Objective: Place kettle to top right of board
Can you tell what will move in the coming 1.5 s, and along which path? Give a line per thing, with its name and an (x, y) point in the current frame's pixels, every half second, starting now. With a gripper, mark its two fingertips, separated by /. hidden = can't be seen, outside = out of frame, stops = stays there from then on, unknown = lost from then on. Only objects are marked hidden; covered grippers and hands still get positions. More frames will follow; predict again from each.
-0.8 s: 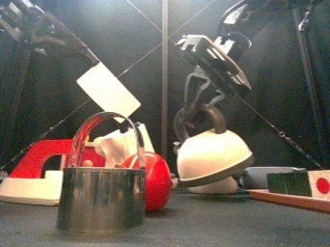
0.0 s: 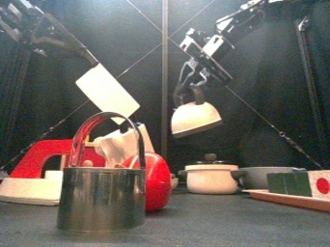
white toy kettle: (195, 114) (209, 143) (208, 159) (207, 168)
right gripper: (178, 96)/(187, 95) (196, 127)/(203, 127) (194, 142)/(202, 141) (193, 150)/(201, 149)

